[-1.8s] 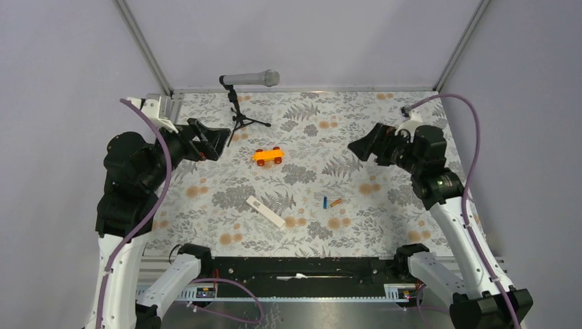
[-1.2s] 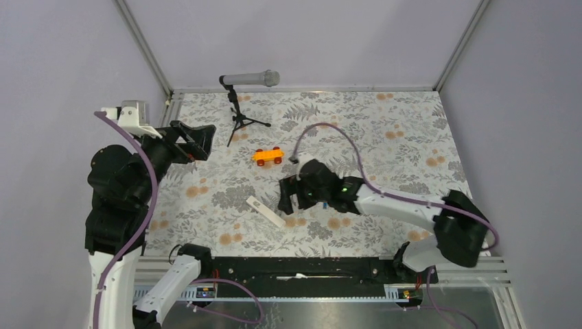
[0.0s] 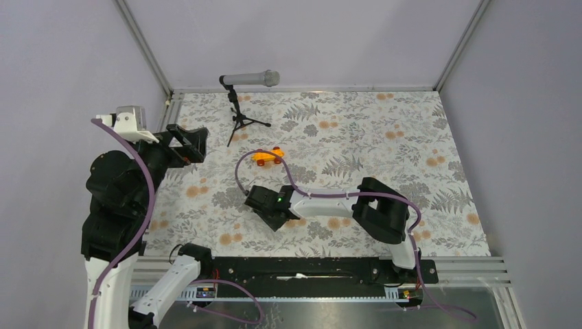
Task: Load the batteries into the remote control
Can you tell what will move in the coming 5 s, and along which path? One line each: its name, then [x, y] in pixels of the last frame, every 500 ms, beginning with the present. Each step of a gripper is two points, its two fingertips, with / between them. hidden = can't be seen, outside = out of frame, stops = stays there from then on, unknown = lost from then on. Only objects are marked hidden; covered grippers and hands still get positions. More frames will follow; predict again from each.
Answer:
white remote control: hidden hidden [301, 156] [292, 147] [278, 160] [274, 162] [273, 161] [274, 157] [275, 156] [267, 145] [265, 137]
white battery cover: hidden hidden [301, 155] [293, 146] [278, 159] [274, 161] [273, 160] [274, 156] [275, 155] [267, 144] [265, 136]
robot's left gripper: [175, 129]/[207, 126] [208, 132]/[236, 137] [246, 126]/[265, 138] [265, 133]/[272, 148] [270, 138]/[268, 154] [270, 143]/[263, 162] [270, 147]/[265, 162] [271, 148]/[268, 157] [271, 148]/[269, 154] [261, 134]/[259, 140] [256, 129]/[255, 138]
robot's right gripper: [275, 224]/[280, 218] [286, 202]/[293, 198] [308, 178]/[315, 173] [302, 170]/[307, 165] [292, 180]/[294, 175] [288, 185]/[289, 178] [288, 179]/[289, 172] [289, 176]/[290, 169] [290, 177]/[291, 168] [290, 164]/[302, 152] [277, 136]/[284, 147]

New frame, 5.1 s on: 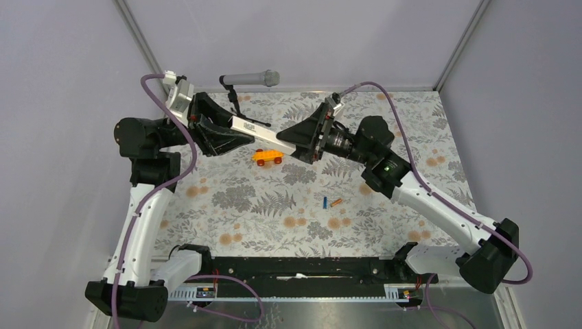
white remote control: [264, 135] [261, 128] [260, 129] [265, 128] [267, 127] [267, 127] [262, 123] [260, 128] [260, 132] [257, 139] [257, 146]
white battery cover: [264, 134] [261, 127] [260, 128] [265, 127] [267, 126] [267, 126] [262, 122] [261, 127] [264, 129] [272, 123] [304, 139]
robot's left gripper: [255, 126]/[254, 136] [250, 117]/[251, 126] [250, 120]/[250, 130] [254, 118]/[254, 127] [255, 118]/[255, 126] [253, 116]/[254, 124] [249, 112]/[250, 120] [249, 120]/[250, 128] [249, 125]/[251, 133] [250, 131]/[252, 138] [249, 146]/[253, 151]
robot's right gripper: [277, 134]/[280, 146] [280, 127]/[274, 135] [277, 128]/[271, 135] [281, 128]/[277, 133] [282, 127]/[278, 132] [285, 125]/[280, 132] [289, 122]/[285, 131] [288, 131]/[288, 135] [289, 136]/[289, 137] [290, 129]/[290, 129] [318, 145]/[318, 145]

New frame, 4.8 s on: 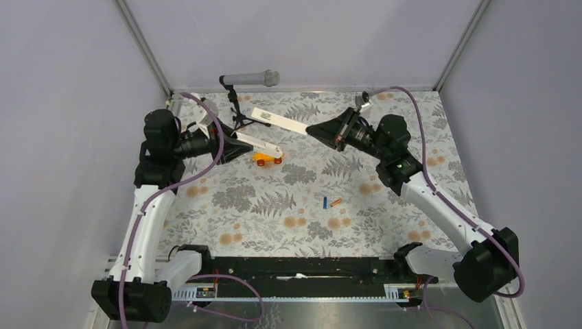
white remote control: [256, 144] [258, 150] [264, 153] [270, 168] [274, 179] [272, 168] [269, 154] [272, 148] [271, 148] [267, 151] [258, 151]
white battery cover: [282, 122] [338, 166] [338, 177] stops
robot's left gripper: [249, 138]/[252, 145] [251, 145]/[254, 151] [255, 146]/[258, 152] [268, 163]/[267, 171] [267, 169]/[265, 177] [268, 156]/[261, 187] [248, 137]/[262, 147] [268, 139]/[272, 133] [271, 138]/[273, 133] [272, 140]/[274, 139] [260, 141]/[263, 140]
robot's right gripper: [307, 128]/[307, 128] [346, 164]/[346, 164] [352, 174]/[368, 187] [294, 160]/[297, 152] [283, 191]/[278, 183] [281, 188]/[277, 186] [273, 161]/[274, 159] [271, 154]/[274, 153] [270, 160]/[271, 160] [268, 161]/[269, 161] [278, 156]/[291, 156]

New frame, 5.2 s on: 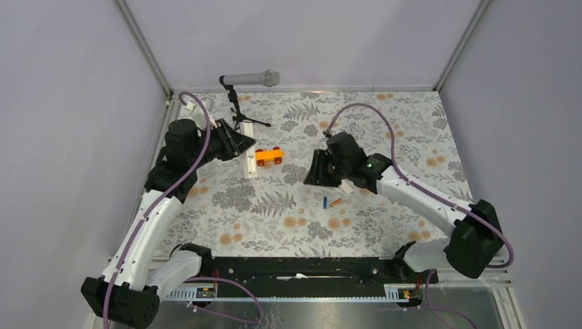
white remote control: [248, 150] [247, 156] [245, 159] [245, 167] [245, 170] [244, 173] [244, 175] [247, 173] [259, 166] [275, 153] [280, 145]
blue battery: [325, 203] [325, 203] [325, 203] [325, 203] [325, 203] [325, 203] [326, 203] [324, 197] [319, 179] [316, 167] [315, 159]
robot's left gripper: [250, 141]/[254, 140] [250, 149]/[253, 148] [245, 148]/[249, 146] [245, 160]/[249, 159] [245, 161]/[248, 160] [244, 164]/[248, 163] [244, 165]/[248, 164] [246, 165]/[249, 164] [262, 158]/[265, 158] [277, 144]/[280, 143] [283, 137]/[285, 136]
robot's right gripper: [305, 181]/[314, 182] [322, 197]/[338, 198] [324, 198]/[337, 200] [324, 195]/[333, 196] [321, 197]/[326, 197] [324, 196]/[329, 196] [325, 201]/[327, 201] [324, 193]/[324, 193] [319, 171]/[319, 171] [316, 161]/[316, 161] [318, 156]/[318, 156]

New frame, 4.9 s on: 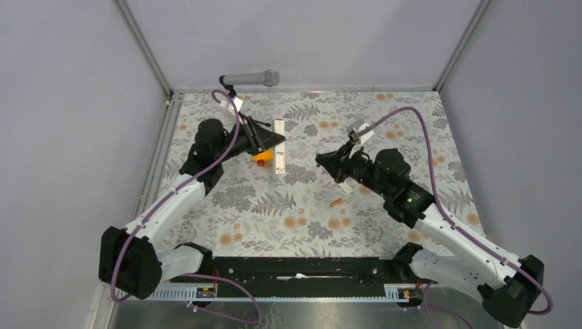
white remote control: [279, 146] [284, 141] [285, 137] stops
blue battery: [317, 161] [307, 154] [289, 149] [287, 148] [287, 149] [287, 150] [290, 151] [292, 153] hidden hidden [291, 148]
robot's left gripper: [282, 138]/[284, 137] [286, 130]/[288, 130] [287, 126]/[288, 125] [288, 124]/[288, 122] [289, 124]/[289, 122] [289, 124]/[289, 122] [289, 124]/[289, 122] [290, 125]/[290, 123] [290, 130]/[291, 128] [289, 130]/[290, 128] [289, 125]/[290, 123]
robot's right gripper: [317, 156]/[317, 156] [308, 149]/[308, 149] [288, 143]/[288, 143] [288, 141]/[288, 141] [286, 141]/[287, 141] [285, 142]/[287, 141] [283, 140]/[287, 139] [284, 144]/[290, 142] [286, 152]/[290, 150] [286, 149]/[288, 148] [289, 141]/[291, 140]

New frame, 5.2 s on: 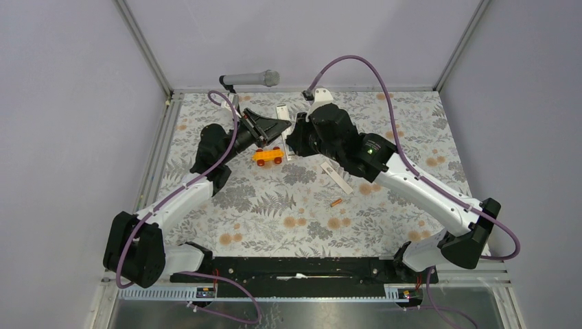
white remote control: [286, 133] [286, 132] [286, 130] [285, 129] [280, 120] [279, 117] [278, 118] [278, 118] [277, 118] stops
blue battery: [291, 148] hidden hidden [287, 144] [284, 135] [283, 134] [282, 134] [282, 134] stops
robot's left gripper: [289, 124]/[290, 121] [289, 123]/[289, 120] [289, 121]/[289, 119] [288, 120]/[288, 118] [283, 110]/[282, 108] [280, 106]/[279, 104] [279, 107]/[279, 106] [280, 107]/[279, 106] [279, 107]/[278, 106] [280, 108]/[279, 105] [272, 114]/[273, 112]
robot's right gripper: [288, 140]/[290, 139] [285, 141]/[291, 140] [282, 139]/[290, 138] [276, 132]/[294, 130] [290, 129]/[313, 137] [275, 125]/[289, 139] [271, 121]/[282, 138] [275, 121]/[282, 136] [275, 125]/[280, 136] [274, 126]/[283, 142] [292, 123]/[305, 131]

